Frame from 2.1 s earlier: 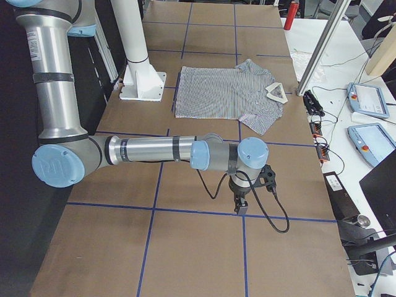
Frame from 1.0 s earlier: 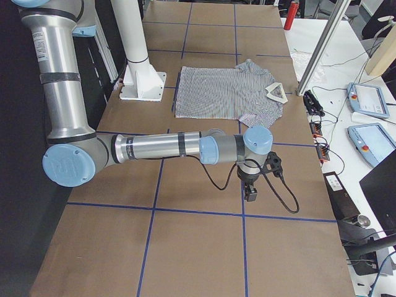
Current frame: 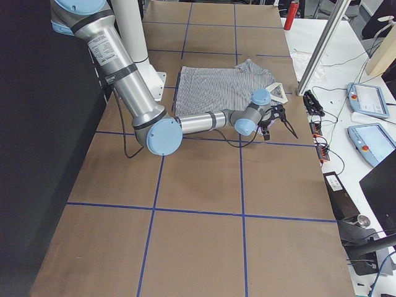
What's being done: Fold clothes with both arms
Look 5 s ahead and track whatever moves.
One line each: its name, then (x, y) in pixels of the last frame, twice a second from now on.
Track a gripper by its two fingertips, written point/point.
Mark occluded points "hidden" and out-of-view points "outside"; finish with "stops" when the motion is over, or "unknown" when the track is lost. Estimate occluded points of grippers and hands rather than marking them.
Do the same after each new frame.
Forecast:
robot's left gripper: outside outside outside outside outside outside outside outside outside (245, 1)/(242, 5) (249, 22)/(248, 27)
robot's right gripper: (263, 125)/(266, 139) (263, 124)/(266, 136) (260, 126)/(264, 138) (260, 130)/(263, 139) (261, 132)/(263, 136) (263, 127)/(264, 127) (263, 111)/(263, 111) (258, 95)/(258, 95) (258, 93)/(260, 96) (260, 91)/(264, 101) (267, 102)/(272, 114)

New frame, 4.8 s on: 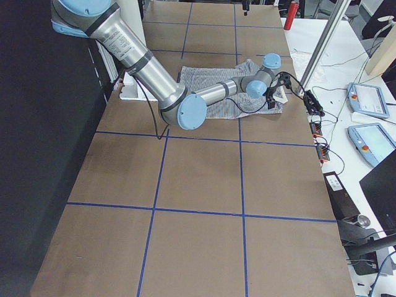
robot's left gripper: (247, 12)/(245, 16) (249, 36)/(250, 42) (246, 52)/(250, 58) (246, 58)/(250, 64) (247, 61)/(249, 65) (250, 63)/(250, 63) (256, 69)/(257, 69) (257, 74)/(260, 76) (250, 66)/(254, 71) (236, 52)/(240, 56) (230, 43)/(233, 47)
robot's right gripper: (264, 96)/(269, 108) (265, 105)/(271, 117) (260, 111)/(266, 123) (260, 111)/(266, 124) (260, 111)/(266, 123) (260, 111)/(266, 124) (259, 114)/(265, 127) (259, 119)/(264, 132) (255, 118)/(259, 132) (225, 111)/(223, 124) (193, 105)/(191, 117)

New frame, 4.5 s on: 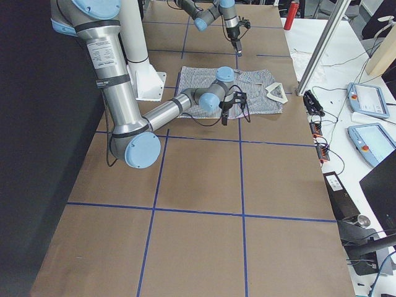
robot's left gripper: (237, 53)/(240, 57) (231, 43)/(234, 47) (229, 42)/(232, 45) (229, 41)/(231, 44) (229, 41)/(231, 44) (229, 41)/(231, 44) (206, 55)/(210, 59) (180, 64)/(185, 71) stops
robot's right gripper: (228, 112)/(226, 125) (195, 105)/(192, 117) (186, 107)/(183, 118) (182, 110)/(179, 121) (179, 113)/(177, 119) (178, 115)/(178, 116) (179, 109)/(179, 109) (182, 104)/(182, 104) stops

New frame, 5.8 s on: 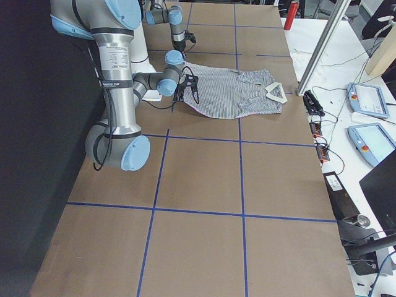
striped polo shirt: (231, 91) (223, 91) (215, 92) (222, 93) (228, 93) (232, 93) stops
robot's left gripper: (183, 65)/(183, 65) (177, 55)/(178, 56) (171, 49)/(171, 50) (190, 46)/(191, 46) (210, 47)/(210, 47) (226, 51)/(226, 52) (238, 57)/(238, 57) (241, 59)/(242, 59) (243, 60)/(243, 60) (241, 57)/(246, 62) (238, 53)/(244, 58)
robot's right gripper: (182, 101)/(181, 101) (168, 96)/(168, 97) (164, 93)/(164, 93) (199, 89)/(198, 89) (230, 93)/(230, 93) (249, 96)/(249, 96) (253, 102)/(253, 103) (253, 105)/(253, 106) (253, 105)/(253, 106) (251, 99)/(252, 108) (231, 102)/(231, 115)

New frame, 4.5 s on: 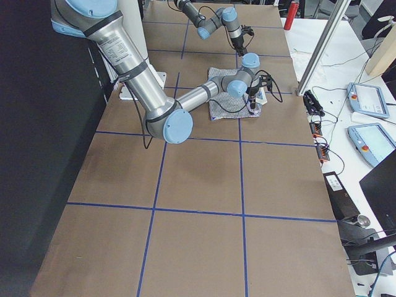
striped polo shirt: (235, 93) (235, 93) (235, 93) (236, 93) (230, 96) (217, 104) (210, 106) (204, 109) (198, 112) stops
robot's left gripper: (241, 57)/(246, 62) (239, 53)/(244, 58) (238, 53)/(243, 57) (238, 53)/(243, 57) (238, 53)/(243, 57) (237, 52)/(243, 57) (235, 53)/(240, 57) (207, 64)/(213, 69) (191, 73)/(198, 79) (192, 77)/(198, 82) (193, 78)/(197, 82)
robot's right gripper: (252, 100)/(252, 108) (232, 102)/(232, 115) (218, 110)/(217, 122) (214, 114)/(213, 122) (211, 117)/(211, 118) (185, 121)/(185, 121) (157, 115)/(157, 119) (175, 101)/(172, 114) (189, 97)/(185, 110) stops

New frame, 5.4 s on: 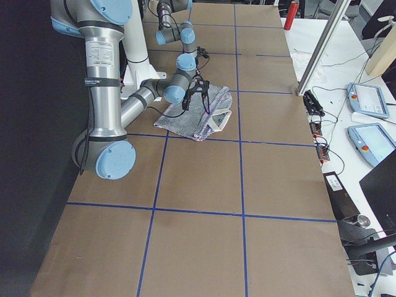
striped polo shirt: (198, 112) (208, 106) (217, 99) (224, 95) stops
robot's left gripper: (196, 80)/(196, 80) (207, 75)/(207, 75) (231, 71)/(231, 71) (254, 75)/(254, 76) (257, 73)/(261, 77) (251, 65)/(254, 71) (235, 49)/(238, 54) (229, 45)/(231, 50) (228, 45)/(230, 50) (227, 46)/(229, 51) (225, 47)/(227, 52)
robot's right gripper: (191, 96)/(187, 109) (191, 96)/(187, 110) (192, 97)/(188, 110) (194, 95)/(190, 109) (197, 90)/(193, 104) (205, 93)/(203, 106) (203, 93)/(202, 102) (195, 95)/(196, 103) (193, 100)/(194, 108) (194, 106)/(196, 112) (196, 113)/(199, 120)

